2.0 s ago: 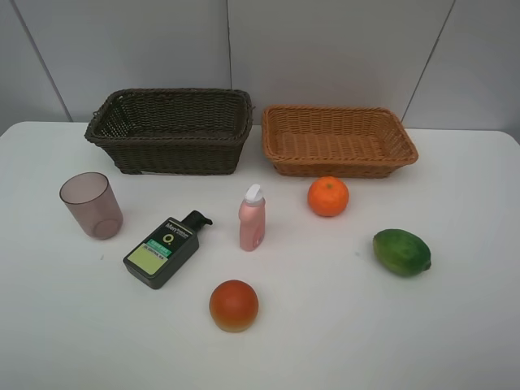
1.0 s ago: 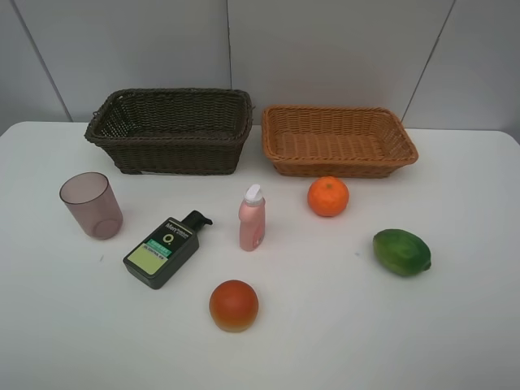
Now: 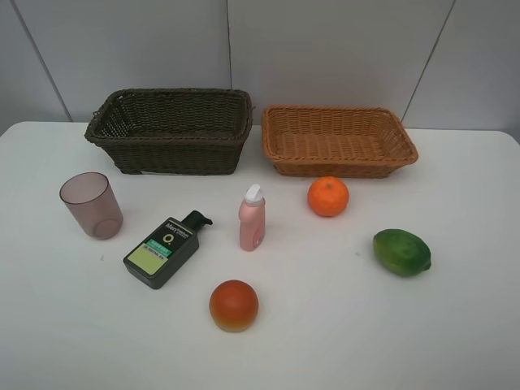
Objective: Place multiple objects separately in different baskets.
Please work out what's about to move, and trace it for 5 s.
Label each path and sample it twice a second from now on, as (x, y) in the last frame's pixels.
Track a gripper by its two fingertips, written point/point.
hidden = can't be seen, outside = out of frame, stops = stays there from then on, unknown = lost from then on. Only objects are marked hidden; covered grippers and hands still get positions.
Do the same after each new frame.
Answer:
black robot gripper: outside outside (434, 171)/(504, 165) (375, 175)/(440, 171) (316, 179)/(375, 178) (303, 189)/(360, 187) (304, 190)/(360, 188) (300, 201)/(357, 199) (303, 209)/(358, 205) (305, 212)/(356, 206) (308, 215)/(352, 210)

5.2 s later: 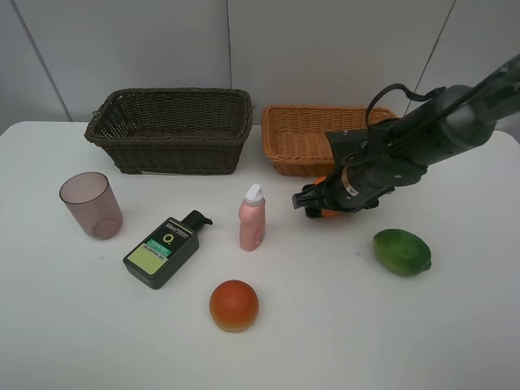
orange tangerine: (330, 196) (329, 191) (334, 186) (349, 151) (355, 123) (350, 122) (342, 131) (337, 135) stops
black robot gripper: (309, 216)/(350, 211) (308, 210)/(349, 206) (309, 205)/(354, 200) (320, 168)/(367, 164) (328, 139)/(372, 135) (329, 137)/(367, 133) (322, 141)/(359, 138) (321, 137)/(361, 131) (326, 124)/(373, 114) (343, 162)/(391, 143) (371, 222)/(403, 197)

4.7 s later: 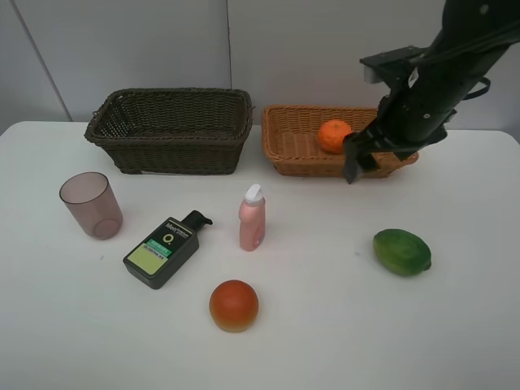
green lime: (401, 252) (401, 252) (401, 252) (401, 252) (401, 252) (401, 252) (401, 252) (400, 251) (397, 244) (387, 221) (382, 161)
black robot gripper: (350, 182)/(397, 159) (376, 231)/(404, 205) (389, 256)/(408, 225) (397, 257)/(405, 226) (394, 274)/(407, 237) (386, 273)/(407, 241) (386, 281)/(406, 245) (387, 275)/(406, 243) (384, 267)/(403, 236) (369, 240)/(396, 213) (358, 173)/(401, 160)

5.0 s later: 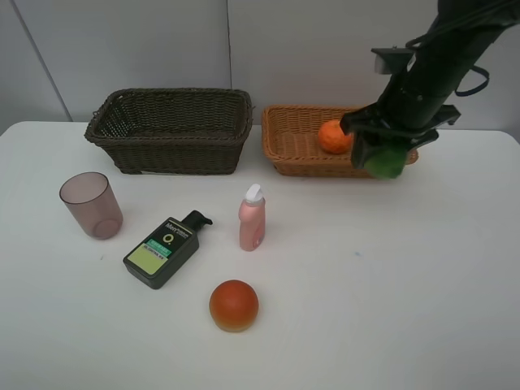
green lime: (382, 156) (367, 137) (373, 119) (371, 135) (367, 140) stops
black robot gripper: (357, 167)/(401, 156) (343, 146)/(389, 139) (353, 127)/(392, 121) (354, 139)/(388, 135) (350, 144)/(394, 142) (334, 142)/(385, 137) (317, 139)/(373, 130) (289, 159)/(353, 154) (247, 176)/(313, 181) (227, 193)/(291, 202) (230, 215)/(281, 222)

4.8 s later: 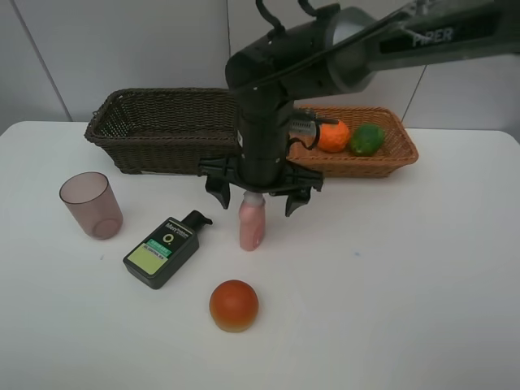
pink bottle with white cap: (252, 219) (252, 219) (256, 221) (239, 173) (221, 125) (212, 94) (209, 86) (212, 121) (211, 123) (202, 124) (201, 125)
black robot gripper: (226, 209)/(287, 217) (235, 224)/(273, 229) (244, 227)/(267, 230) (227, 179)/(250, 179) (210, 131)/(233, 128) (201, 102)/(223, 97) (198, 94)/(219, 90) (201, 125)/(223, 121) (199, 127)/(225, 123) (195, 114)/(236, 108) (215, 102)/(269, 93)

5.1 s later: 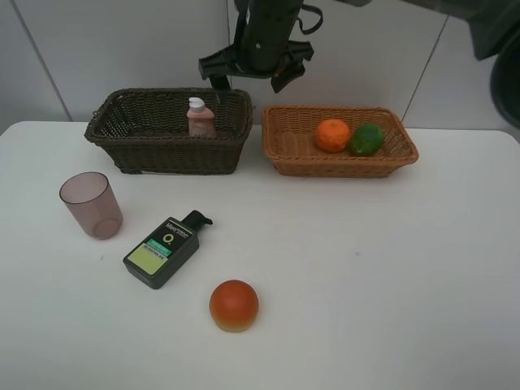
black robot gripper: (221, 101)/(275, 92) (347, 119)/(411, 114) outside outside outside outside outside outside outside outside outside

